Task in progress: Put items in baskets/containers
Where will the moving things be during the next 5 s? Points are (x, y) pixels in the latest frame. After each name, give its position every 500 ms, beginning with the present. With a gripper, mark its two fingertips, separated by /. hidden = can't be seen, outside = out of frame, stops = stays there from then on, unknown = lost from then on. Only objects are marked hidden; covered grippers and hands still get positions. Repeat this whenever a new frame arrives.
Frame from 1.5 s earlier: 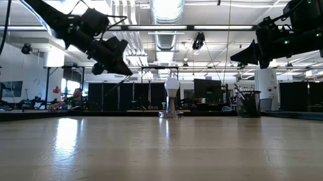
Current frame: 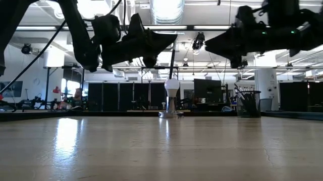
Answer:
thin black makeup brush: (173, 56) (178, 55) (184, 55) (199, 57) (226, 65) (242, 77) (245, 89) (246, 98) (246, 101) stops
robot's left gripper: (175, 38)/(175, 38) (175, 36)/(175, 36) (175, 36)/(175, 36) (173, 45)/(173, 41) (170, 51)/(170, 47) (170, 53)/(170, 50) (170, 54)/(170, 51) (170, 61)/(170, 57) (166, 67)/(166, 65) (165, 68)/(165, 68) (165, 68)/(165, 68)
robot's right gripper: (206, 44)/(206, 48) (175, 45)/(177, 52) (170, 45)/(170, 46) (189, 45)/(189, 45) (215, 56)/(215, 56) (234, 69)/(235, 69) (238, 81)/(238, 81) (236, 82)/(241, 83) (243, 73)/(243, 73) (256, 79)/(256, 79) (313, 76)/(313, 76)

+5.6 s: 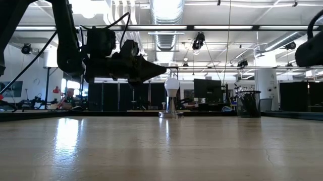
large fluffy makeup brush: hidden hidden (304, 127) (262, 104) (219, 70) (201, 61) (226, 65) (240, 76) (242, 85) (243, 94) (244, 97)
robot's left gripper: (164, 71)/(164, 71) (164, 71)/(164, 71) (164, 71)/(164, 71) (163, 70)/(163, 70) (161, 62)/(161, 61) (161, 62)/(161, 61) (161, 62)/(161, 62) (161, 63)/(161, 63) (161, 63)/(161, 63) (160, 64)/(160, 64) (146, 73)/(146, 73)
robot's right gripper: outside outside (322, 134)/outside (252, 113)/(255, 114) (212, 64)/(214, 65) (193, 56)/(193, 57) (224, 62)/(225, 61) (240, 76)/(242, 76) (238, 86)/(240, 86) (239, 85)/(243, 85) (230, 69)/(230, 69)

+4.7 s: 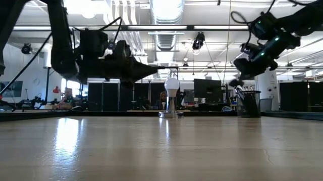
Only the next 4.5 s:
robot's left gripper: (156, 69)/(156, 69) (135, 65)/(135, 65) (106, 64)/(106, 64) (97, 64)/(97, 64) (88, 58)/(88, 58) (88, 62)/(88, 62) stops
robot's right gripper: (240, 81)/(242, 80) (231, 60)/(231, 60) (243, 51)/(243, 51) (247, 51)/(247, 51) (247, 53)/(247, 53) (246, 57)/(246, 57) (245, 63)/(245, 63) stops

